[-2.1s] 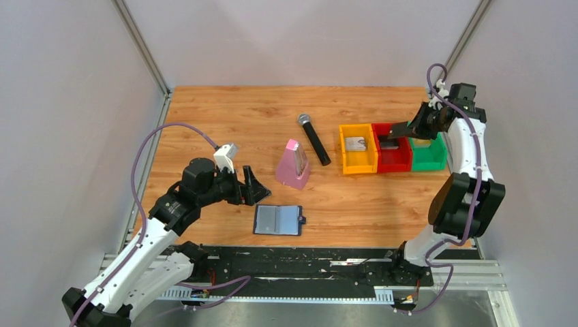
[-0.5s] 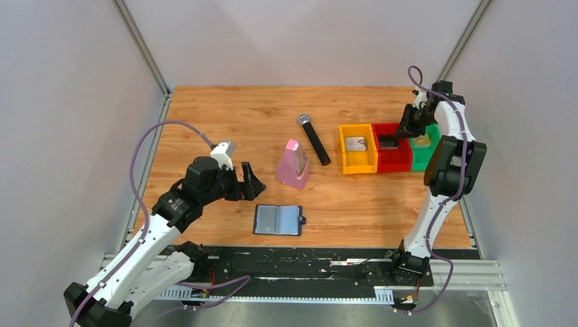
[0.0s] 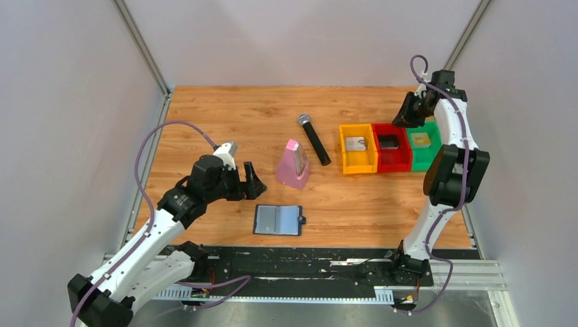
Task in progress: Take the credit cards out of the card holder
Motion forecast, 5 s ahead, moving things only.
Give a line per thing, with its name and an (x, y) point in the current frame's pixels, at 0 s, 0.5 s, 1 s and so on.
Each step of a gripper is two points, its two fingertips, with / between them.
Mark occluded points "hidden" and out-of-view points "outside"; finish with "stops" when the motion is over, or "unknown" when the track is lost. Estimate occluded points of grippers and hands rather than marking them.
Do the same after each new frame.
open card holder: (278, 220) (278, 220) (278, 220) (278, 220) (279, 220) (281, 220) (282, 219) (288, 219) stops
robot's left gripper: (245, 188)/(266, 187) (250, 204)/(268, 202) (251, 217)/(266, 214) (256, 217)/(267, 215) (261, 220)/(268, 219) (259, 220)/(261, 220) (262, 220)/(262, 220) (269, 220)/(269, 220) (271, 220)/(272, 220) stops
robot's right gripper: (393, 124)/(397, 125) (363, 153)/(368, 156) (324, 198)/(329, 199) (288, 210)/(297, 211) (276, 213)/(285, 213) (279, 215)/(285, 215) (281, 216)/(286, 217) (276, 215)/(287, 216) stops

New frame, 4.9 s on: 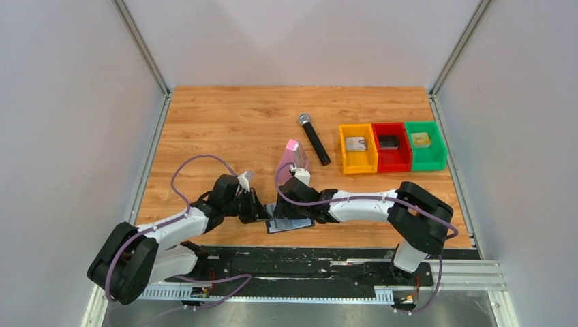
robot's left gripper: (272, 217)/(272, 217) (274, 213)/(274, 213) (275, 212)/(275, 212) (276, 212)/(276, 212) (276, 212)/(276, 212) (276, 212)/(276, 212) (261, 211)/(262, 210) (252, 210)/(254, 210) stops
robot's right gripper: (275, 213)/(287, 213) (283, 211)/(299, 212) (295, 207)/(308, 207) (278, 211)/(293, 211) (277, 217)/(292, 216) (279, 217)/(291, 216) (276, 211)/(293, 212) stops

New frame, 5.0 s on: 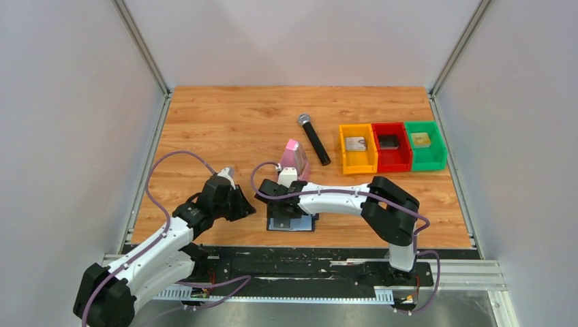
robot's left gripper: (253, 211)/(255, 210) (259, 212)/(261, 211) (264, 210)/(267, 209) (268, 209)/(272, 208) (272, 208)/(272, 208) (273, 207)/(273, 207) (272, 208)/(272, 208) (272, 209)/(272, 209) (271, 210)/(273, 209) (271, 210)/(273, 208) (274, 213)/(276, 212)

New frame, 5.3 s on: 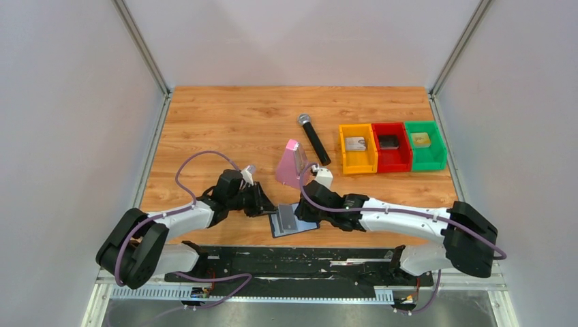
black credit card: (287, 217) (295, 216) (302, 216) (303, 216) (302, 216) (301, 217) (300, 217) (298, 217) (297, 218) (295, 217) (287, 214)
robot's left gripper: (276, 211)/(278, 210) (285, 211)/(286, 211) (294, 209)/(296, 208) (291, 208)/(294, 208) (290, 210)/(293, 209) (290, 211)/(294, 210) (293, 211)/(293, 211) (292, 211)/(292, 211) (289, 213)/(289, 213) (287, 212)/(287, 212) (279, 208)/(279, 208)

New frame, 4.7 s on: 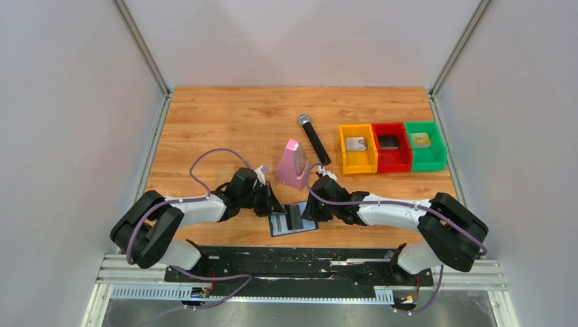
black credit card: (294, 217) (284, 213) (282, 214) (281, 216) (281, 216) (282, 216) (281, 216) (281, 216) (282, 216) (281, 216) (284, 204)
robot's left gripper: (286, 211)/(286, 211) (277, 206)/(277, 206) (276, 204)/(276, 204) (269, 206)/(270, 206) (271, 209)/(271, 208) (272, 211)/(273, 211) (273, 211)/(273, 211) (274, 211)/(274, 211) (274, 212)/(274, 212) (274, 213)/(274, 212) (271, 205)/(277, 202)
robot's right gripper: (303, 216)/(307, 216) (304, 213)/(309, 213) (292, 215)/(297, 210) (276, 210)/(285, 204) (284, 212)/(292, 210) (284, 215)/(292, 213) (285, 217)/(290, 216) (284, 216)/(289, 216) (284, 214)/(289, 214) (284, 213)/(285, 213) (287, 203)/(288, 203)

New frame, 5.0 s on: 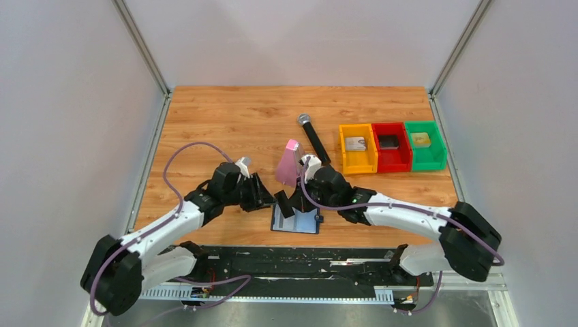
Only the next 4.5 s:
black credit card: (284, 204) (284, 199) (282, 201) (285, 205) (285, 203) (291, 208) (296, 213) (298, 213) (297, 203) (295, 193)
robot's left gripper: (271, 204)/(277, 201) (269, 199)/(278, 192) (275, 205)/(281, 196) (281, 202)/(281, 202) (282, 199)/(282, 199) (282, 200)/(282, 200) (287, 207)/(287, 207) (291, 213)/(291, 213) (287, 198)/(293, 199) (293, 196)/(293, 196)
robot's right gripper: (287, 203)/(288, 202) (299, 206)/(299, 205) (295, 210)/(296, 209) (289, 215)/(290, 213) (286, 214)/(293, 205) (300, 203)/(309, 199) (303, 206)/(311, 199) (297, 214)/(298, 214) (300, 203)/(301, 203) (300, 190)/(301, 190)

